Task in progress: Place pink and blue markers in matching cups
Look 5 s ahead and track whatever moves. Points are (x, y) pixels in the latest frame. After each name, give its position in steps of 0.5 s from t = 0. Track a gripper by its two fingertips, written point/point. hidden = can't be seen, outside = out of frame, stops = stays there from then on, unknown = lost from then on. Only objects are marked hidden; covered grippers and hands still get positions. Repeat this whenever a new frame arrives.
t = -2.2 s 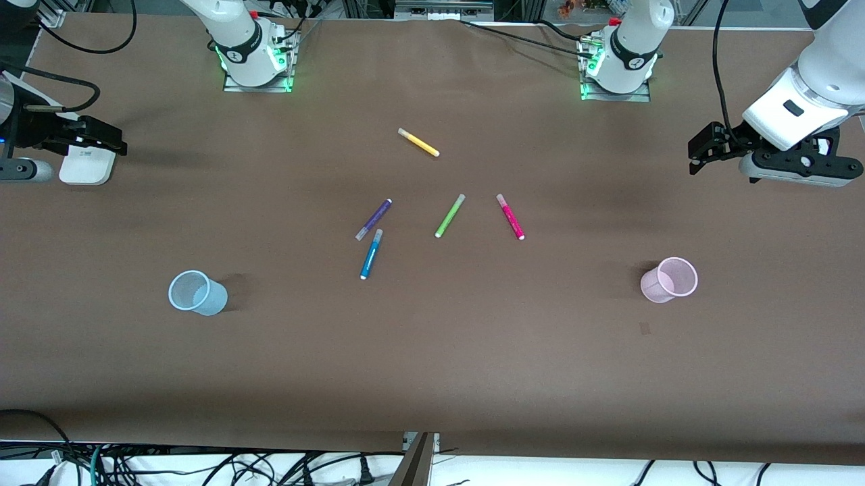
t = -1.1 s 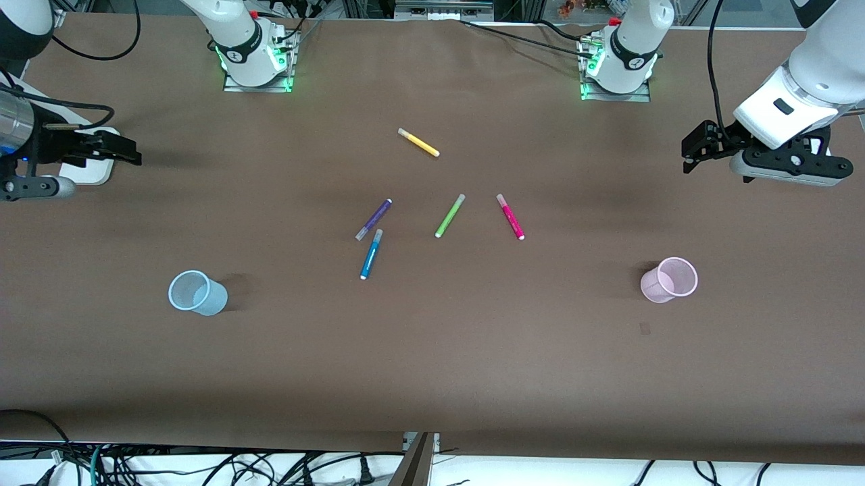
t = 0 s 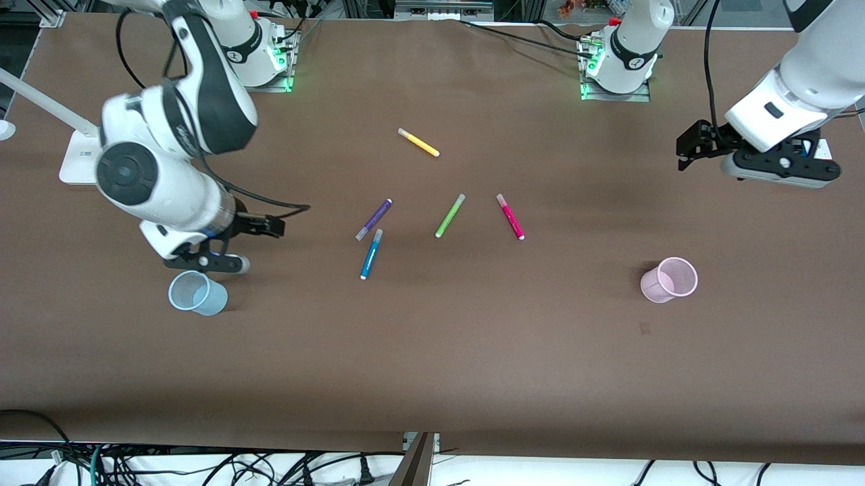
blue marker: (370, 254) (370, 254) (370, 254) (370, 254) (370, 254) (370, 254) (371, 254) (373, 254) (336, 251) (289, 247) (231, 253)
robot's left gripper: (681, 166)/(736, 175) (614, 168)/(662, 174) (548, 181)/(588, 185) (507, 184)/(543, 186) (494, 195)/(528, 194) (486, 198)/(516, 195) (495, 201)/(503, 200) (514, 194)/(521, 193) (553, 184)/(560, 184) (638, 189)/(646, 191) (706, 208)/(714, 212)
robot's right gripper: (230, 230)/(274, 234) (278, 251)/(317, 258) (321, 257)/(357, 265) (337, 263)/(372, 270) (352, 264)/(386, 271) (350, 260)/(383, 267) (353, 260)/(382, 267) (366, 264)/(372, 265) (349, 261)/(355, 262) (280, 258)/(287, 260) (216, 263)/(221, 265)

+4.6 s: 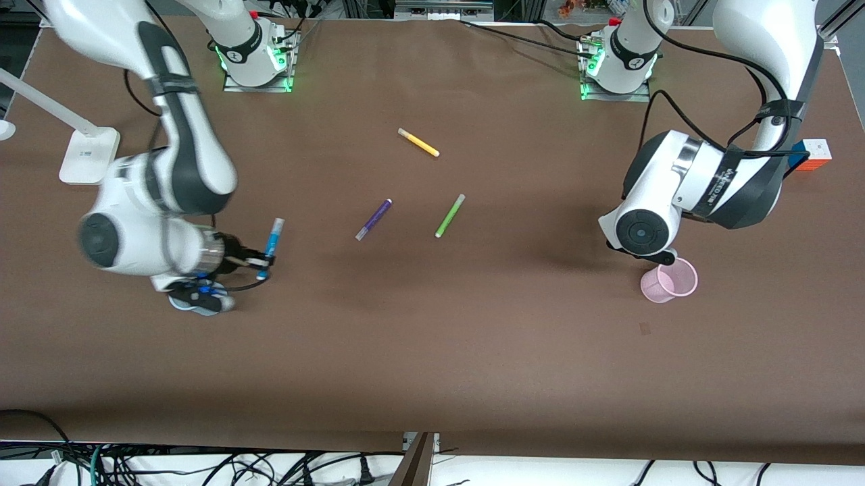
blue marker: (270, 248) (219, 255) (201, 265) (199, 268) (195, 273) (193, 274) (191, 275) (194, 282) stops
robot's left gripper: (656, 192)/(664, 194) (717, 213)/(725, 218) (718, 233)/(725, 238) (704, 233)/(727, 252) (666, 215)/(711, 234) (677, 201)/(734, 211) (731, 184)/(790, 186) (729, 178)/(787, 178) stops
robot's right gripper: (264, 259)/(270, 261) (211, 264)/(216, 267) (198, 272)/(201, 276) (196, 274)/(198, 278) (194, 280)/(195, 284) (192, 281)/(193, 285) (189, 282)/(190, 286) (186, 279)/(189, 289) (166, 282)/(175, 297) (147, 255)/(169, 267) (105, 197)/(152, 208)

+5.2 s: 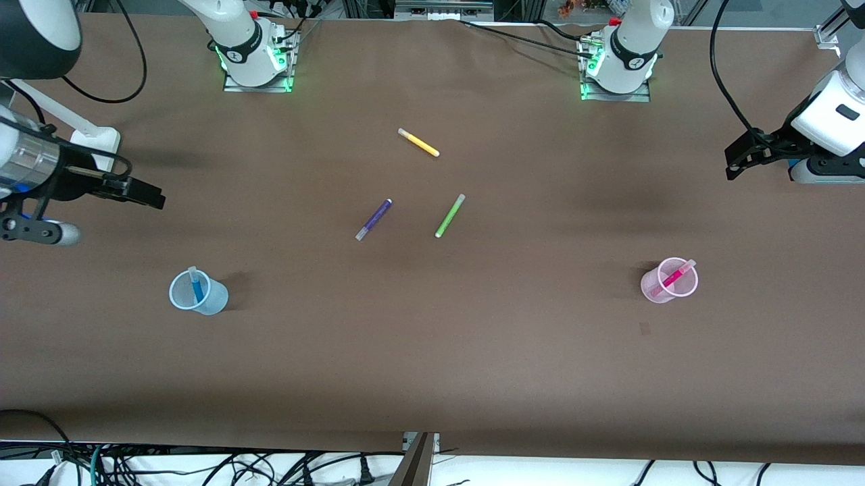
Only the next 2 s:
robot's right gripper: (109, 193)/(160, 203) (116, 189)/(168, 198) (117, 183)/(168, 192) (100, 161)/(151, 169) (83, 139)/(136, 142)

